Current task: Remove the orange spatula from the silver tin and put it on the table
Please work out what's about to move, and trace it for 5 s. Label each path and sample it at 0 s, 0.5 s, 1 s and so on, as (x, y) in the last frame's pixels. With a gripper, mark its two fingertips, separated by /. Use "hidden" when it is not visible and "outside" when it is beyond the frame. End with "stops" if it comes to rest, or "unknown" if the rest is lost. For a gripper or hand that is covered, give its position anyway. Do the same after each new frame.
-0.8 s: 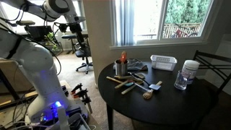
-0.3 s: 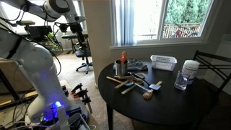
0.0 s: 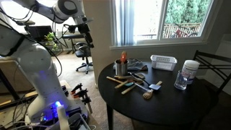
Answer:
gripper: (93, 48)/(91, 48) (109, 52)/(107, 50) (115, 55)/(114, 52) (118, 57)/(117, 55) (118, 57)/(117, 55) (118, 58)/(120, 56) (118, 59)/(122, 57) (118, 56)/(122, 54) (120, 55)/(125, 53) (121, 57)/(126, 55) (120, 57)/(125, 55)

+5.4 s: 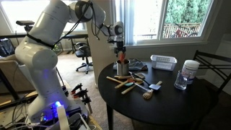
orange spatula: (122, 64) (122, 64) (122, 64) (122, 63) (122, 59) (122, 50) (124, 50) (127, 56) (130, 65) (132, 73) (133, 78)
gripper: (118, 57)/(123, 56) (118, 57)/(124, 56) (120, 58)/(122, 57) (120, 58)/(121, 58) (120, 52)/(121, 52) (120, 41)/(121, 41) (122, 38)/(123, 38) (123, 47)/(124, 47) (128, 57)/(129, 57) (130, 61)/(132, 61) (133, 63)/(135, 62)

